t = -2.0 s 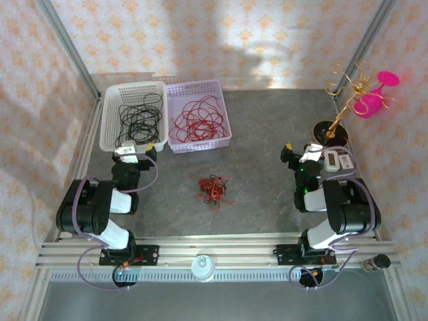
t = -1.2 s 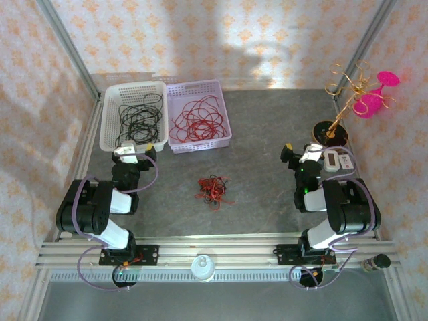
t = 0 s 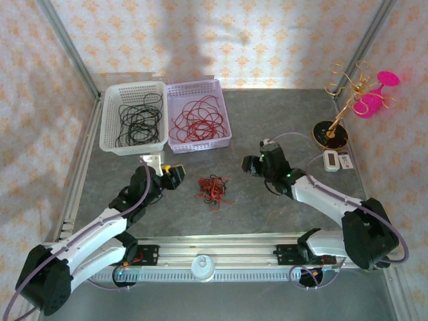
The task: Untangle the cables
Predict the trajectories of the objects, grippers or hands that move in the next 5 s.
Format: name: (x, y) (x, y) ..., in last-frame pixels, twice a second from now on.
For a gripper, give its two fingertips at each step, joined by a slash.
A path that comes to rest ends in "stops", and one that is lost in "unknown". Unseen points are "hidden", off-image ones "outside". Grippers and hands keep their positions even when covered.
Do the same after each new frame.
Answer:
robot's left gripper: (170, 166)/(181, 166) (185, 183)/(194, 184) (188, 183)/(197, 184) (189, 185)/(198, 186) (189, 185)/(198, 186) (189, 185)/(198, 186) (189, 185)/(198, 186) (195, 185)/(205, 188) (197, 186)/(205, 188) (197, 185)/(205, 187) (208, 168)/(216, 173)
robot's right gripper: (246, 161)/(256, 163) (237, 188)/(247, 190) (229, 173)/(236, 177) (227, 176)/(233, 182) (226, 171)/(230, 175) (229, 173)/(231, 176) (231, 169)/(231, 169) (225, 166)/(232, 169) (214, 177)/(220, 177) (220, 175)/(220, 175) (215, 156)/(215, 156)

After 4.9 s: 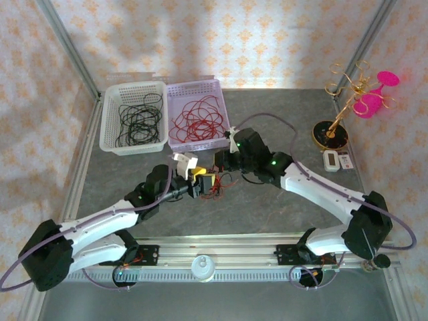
red cable: (214, 183) (216, 181) (217, 181) (215, 183) (214, 187) (212, 185) (210, 177) (209, 167) (206, 154) (201, 139) (195, 124)
red cable: (215, 187) (217, 183) (218, 184) (216, 187) (215, 194) (214, 190) (212, 184) (210, 179) (210, 179) (211, 176) (213, 173)
red cable: (213, 188) (215, 185) (217, 186) (215, 190) (214, 195) (213, 193) (212, 186) (211, 182) (210, 182) (211, 179) (212, 176)
black cable: (216, 185) (216, 183) (218, 184) (216, 187) (216, 192) (215, 189) (213, 184) (212, 181) (211, 184) (212, 180) (213, 175)
robot's left gripper: (206, 170)/(214, 176) (210, 165)/(216, 169) (211, 167)/(215, 170) (214, 166)/(218, 171) (222, 168)/(222, 168) (215, 160)/(215, 160) (218, 148)/(218, 148) (217, 137)/(217, 137) (204, 104)/(204, 104) (192, 64)/(192, 64) outside
robot's right gripper: (215, 158)/(215, 158) (217, 154)/(217, 154) (218, 152)/(218, 152) (213, 154)/(213, 154) (210, 153)/(210, 153) (236, 153)/(245, 151) (211, 163)/(216, 157) (212, 168)/(214, 167) (213, 174)/(216, 173) (213, 176)/(218, 175) (217, 182)/(225, 181)

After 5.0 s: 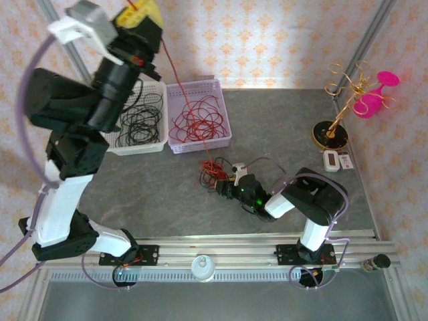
red cable: (195, 124) (191, 128) (194, 130) (194, 122) (190, 135) (189, 146) (197, 154) (206, 161) (217, 169) (215, 172) (212, 177)
red cable: (213, 173) (211, 182) (211, 186) (216, 189) (222, 194) (227, 197) (228, 193) (229, 189) stops
red cable: (212, 176) (211, 186) (213, 188) (216, 191) (222, 196) (227, 199) (228, 195) (229, 192) stops
black cable: (213, 175) (214, 182) (215, 187) (218, 191) (224, 195) (228, 198) (227, 194) (226, 190) stops
robot's left gripper: (151, 1)/(151, 1) (161, 7)/(162, 7) (178, 18)/(178, 19) outside outside (152, 10)/(153, 10) (157, 18)/(158, 18) (155, 93)/(174, 91) (162, 135)/(188, 142) (185, 131)/(207, 149) (199, 142)/(210, 159)
robot's right gripper: (217, 182)/(225, 181) (216, 180)/(228, 174) (195, 164)/(206, 155) (209, 174)/(215, 173) (216, 182)/(230, 178) (198, 165)/(211, 146) (191, 163)/(194, 158) (220, 131)/(220, 131) (220, 133)/(220, 133) (220, 146)/(220, 146) (220, 157)/(220, 157)

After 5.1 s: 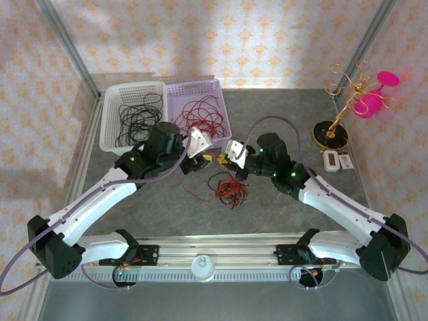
red cable: (211, 178) (207, 176) (201, 160) (192, 127) (189, 114) (186, 110) (185, 99) (183, 96) (191, 75) (193, 86) (195, 111)
red cable: (231, 190) (229, 189) (218, 176) (216, 169) (218, 171) (223, 173) stops
red cable: (231, 193) (230, 192) (218, 178) (214, 171) (217, 172) (221, 172) stops
black cable: (226, 188) (226, 188) (213, 177) (208, 174) (211, 174) (214, 177) stops
robot's left gripper: (202, 144)/(210, 157) (206, 146)/(206, 147) (196, 113)/(197, 114) (163, 46)/(164, 46) (155, 15)/(157, 16) outside outside outside outside (169, 8)/(171, 8) (189, 66)/(190, 67)
robot's right gripper: (220, 158)/(220, 158) (218, 157)/(225, 148) (216, 164)/(221, 161) (224, 171)/(232, 170) (230, 177)/(239, 176) (240, 180)/(251, 177) (203, 163)/(212, 154) (215, 178)/(223, 173) (224, 174)/(233, 171) (227, 176)/(237, 173) (235, 174)/(245, 173)

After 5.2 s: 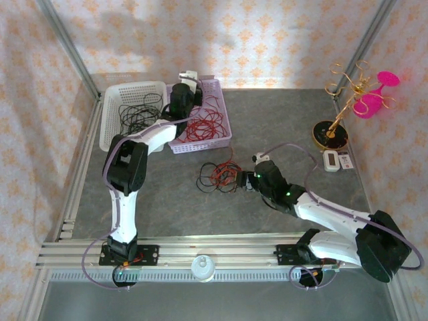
red cable: (225, 173) (227, 173) (228, 173) (229, 173) (228, 173) (229, 171) (230, 169) (230, 167) (228, 163) (226, 161) (224, 159)
robot's left gripper: (193, 81)/(194, 82) (186, 103)/(200, 103) (181, 96)/(197, 98) (187, 121)/(201, 123) (187, 131)/(200, 134) (192, 144)/(204, 148) (218, 150)/(227, 160) (229, 155)/(235, 165) (230, 151)/(230, 151) (222, 149)/(222, 149) (219, 150)/(219, 150)
robot's right gripper: (239, 174)/(250, 174) (241, 171)/(253, 172) (247, 168)/(258, 168) (251, 179)/(260, 181) (245, 181)/(252, 181) (250, 168)/(250, 168) (241, 152)/(241, 152) (236, 160)/(236, 160) (242, 149)/(242, 149) (249, 135)/(249, 135) (249, 136)/(250, 135)

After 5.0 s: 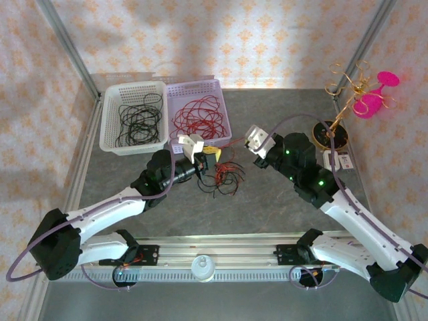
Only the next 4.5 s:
red cable: (224, 159) (223, 157) (218, 143) (219, 141) (216, 134) (193, 114) (169, 96) (155, 64) (175, 71) (195, 84)
red cable: (225, 174) (225, 174) (217, 172) (219, 175) (216, 177) (219, 177) stops
robot's left gripper: (219, 150)/(219, 150) (212, 148)/(212, 148) (215, 130)/(215, 130) (217, 128)/(217, 128) (213, 116)/(213, 116) (199, 89)/(199, 89) (146, 41)/(146, 41) (157, 9)/(158, 9) (176, 11)/(176, 12) (197, 55)/(197, 55)
robot's right gripper: (249, 136)/(250, 135) (263, 125)/(273, 120) (222, 163)/(230, 151) (211, 161)/(214, 157) (219, 166)/(224, 163) (226, 174)/(228, 173) (232, 178)/(237, 176) (234, 173)/(241, 170) (240, 168)/(248, 165) (245, 172)/(255, 170)

